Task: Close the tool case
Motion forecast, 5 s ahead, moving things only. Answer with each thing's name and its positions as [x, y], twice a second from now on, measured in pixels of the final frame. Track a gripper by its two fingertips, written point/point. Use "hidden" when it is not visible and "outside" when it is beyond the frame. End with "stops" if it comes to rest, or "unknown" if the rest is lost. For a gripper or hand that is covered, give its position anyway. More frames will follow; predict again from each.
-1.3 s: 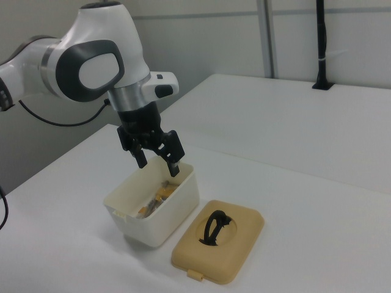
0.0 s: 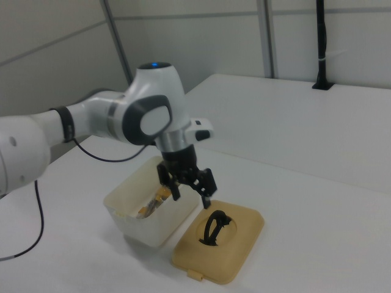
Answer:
tan lid with black handle: [218, 241] [218, 241] [218, 241] [224, 237] [230, 233] [225, 220] [204, 195] [182, 183] [160, 178] [152, 180] [148, 184]
black robot gripper: [177, 199]/[206, 208] [190, 212]/[217, 220] [202, 226]/[227, 232] [209, 222]/[226, 226] [216, 218]/[225, 220] [210, 205]/[215, 206] [188, 179]/[192, 181] [166, 168]/[170, 169] [144, 164]/[148, 165] [136, 166]/[141, 167] [133, 170]/[138, 171]

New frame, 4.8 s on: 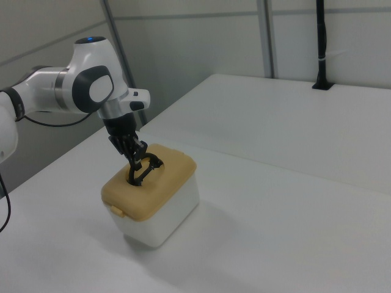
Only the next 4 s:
black robot gripper: [134, 168]/[138, 169] [132, 173]/[137, 175] [132, 165]/[145, 170] [133, 153]/[155, 162] [137, 160]/[162, 169] [140, 165]/[168, 174] [142, 165]/[169, 173] stops

